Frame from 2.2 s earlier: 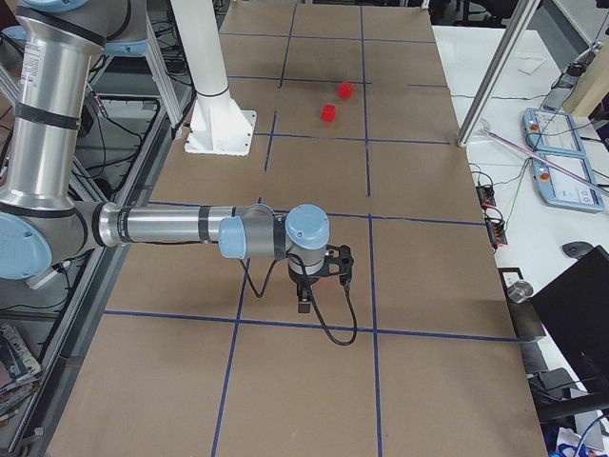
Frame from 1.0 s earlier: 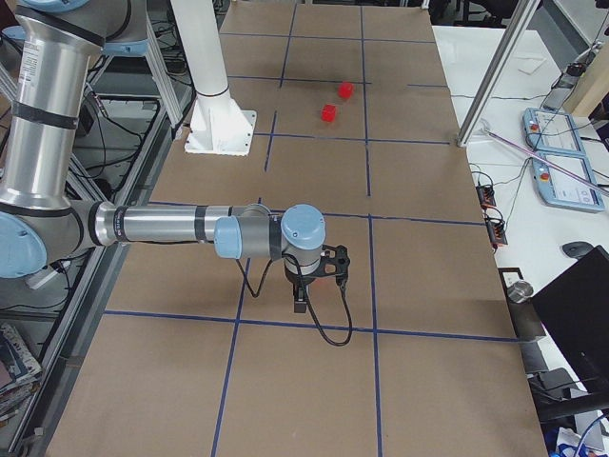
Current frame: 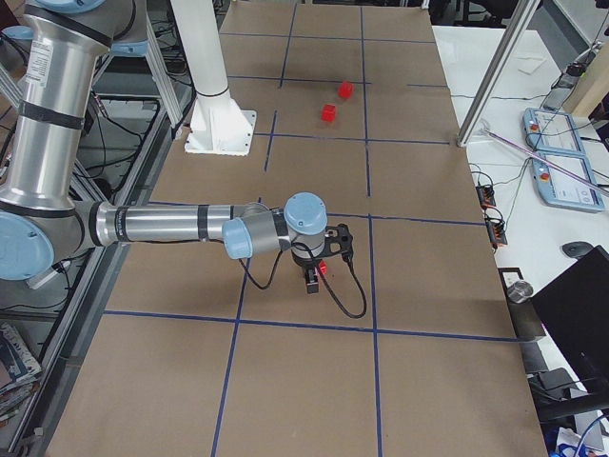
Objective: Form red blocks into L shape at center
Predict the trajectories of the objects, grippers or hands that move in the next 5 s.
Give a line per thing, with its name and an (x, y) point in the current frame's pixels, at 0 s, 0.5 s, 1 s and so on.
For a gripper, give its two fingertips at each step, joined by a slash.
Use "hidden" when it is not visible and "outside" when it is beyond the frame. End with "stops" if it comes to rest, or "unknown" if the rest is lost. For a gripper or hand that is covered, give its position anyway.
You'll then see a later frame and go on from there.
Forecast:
red block: (316, 268) (316, 268) (316, 268) (316, 268) (315, 259) (314, 233) (312, 207) (311, 175) (310, 142) (309, 131) (310, 131)
robot's right gripper: (307, 256)/(311, 286) (310, 243)/(319, 268) (310, 250)/(319, 273) (313, 253)/(322, 277) (309, 253)/(319, 276) (310, 254)/(318, 272) (313, 223)/(318, 236) (311, 167)/(313, 180) (307, 135)/(307, 145) (308, 124)/(308, 133) (309, 125)/(308, 134)

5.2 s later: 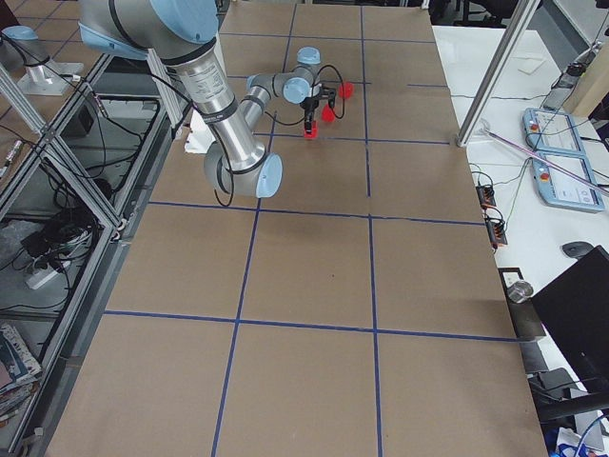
robot's left gripper: outside outside outside outside outside outside outside outside/(328, 6) (338, 23)/(330, 29) (331, 61)/(321, 64) (327, 78)/(317, 85)
robot's right gripper: (310, 125)/(309, 134) (307, 128)/(306, 136) (305, 128)/(304, 136) (303, 129)/(303, 137) (303, 129)/(302, 137) (302, 126)/(301, 138) (304, 117)/(303, 132) (311, 116)/(309, 133) (316, 127)/(315, 146) (315, 133)/(314, 151) (315, 133)/(314, 152)

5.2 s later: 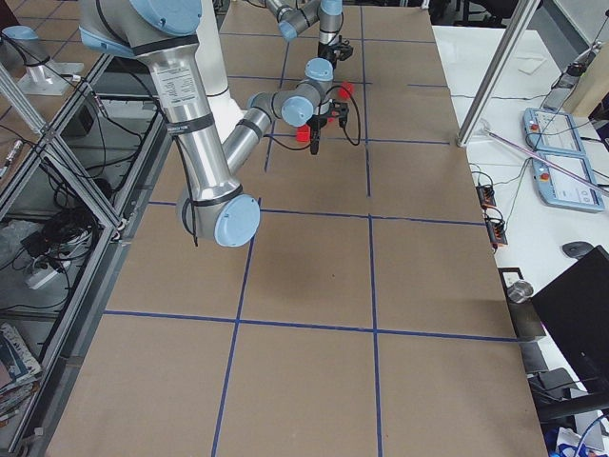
robot's left gripper: (326, 82)/(317, 88) (326, 84)/(318, 92) (329, 90)/(322, 98) (330, 99)/(324, 109) (328, 104)/(322, 115) (326, 108)/(321, 118) (329, 110)/(326, 117) (334, 111)/(333, 118) (322, 122)/(322, 129) (315, 126)/(315, 134) (312, 128)/(312, 136)
robot's right gripper: (315, 135)/(314, 153) (318, 138)/(316, 156) (322, 148)/(320, 167) stops

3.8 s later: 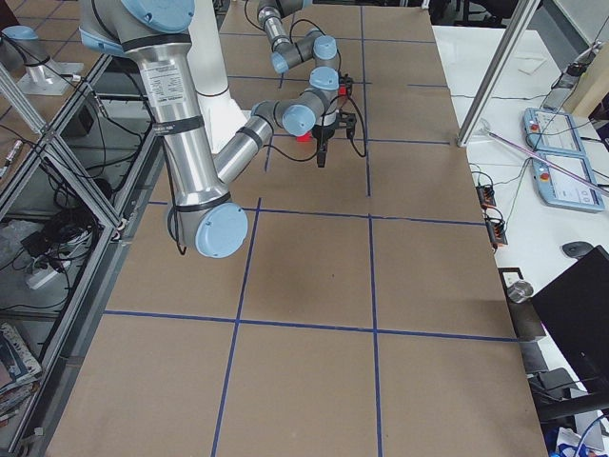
robot's left gripper: (326, 118)/(326, 125) (317, 125)/(317, 133) (313, 127)/(312, 135) (310, 129)/(310, 136) (309, 129)/(308, 137) (309, 129)/(308, 137) (308, 129)/(307, 137) (309, 127)/(307, 137) (322, 116)/(322, 126) (343, 98)/(339, 107) (351, 87)/(346, 95)

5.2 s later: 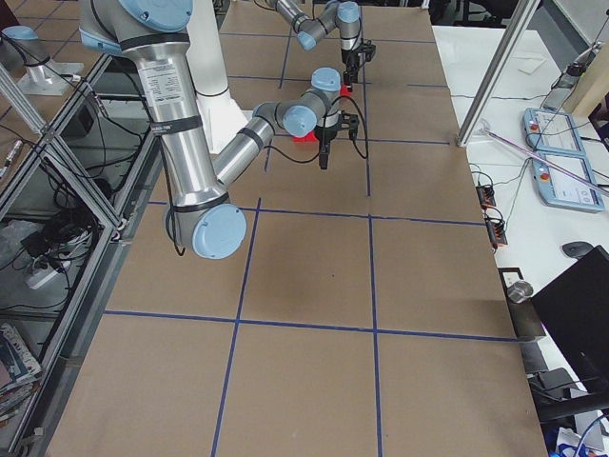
robot's left gripper: (352, 85)/(347, 93) (352, 84)/(347, 92) (352, 84)/(346, 93) (350, 82)/(345, 91) (348, 82)/(343, 93) (347, 85)/(342, 95) (346, 88)/(343, 95) (342, 85)/(343, 91) (332, 90)/(339, 95) (318, 102)/(328, 105) (310, 107)/(321, 109)

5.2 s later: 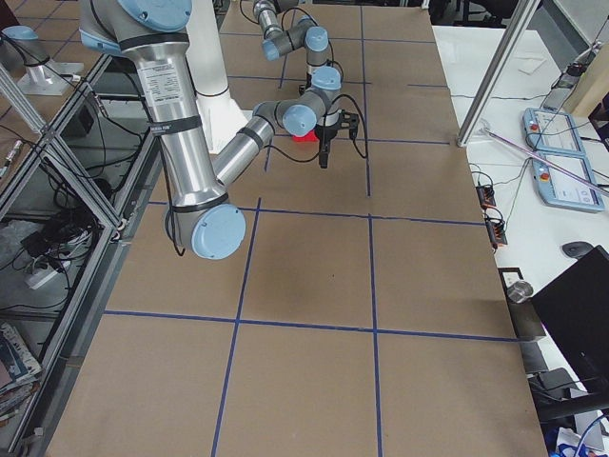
robot's left gripper: (308, 108)/(319, 109) (306, 112)/(318, 113) (306, 116)/(317, 116) (304, 118)/(316, 118) (304, 119)/(316, 119) (304, 120)/(315, 120) (304, 121)/(315, 121) (304, 122)/(316, 122) (303, 122)/(317, 122) (300, 120)/(320, 121) (299, 112)/(319, 115)

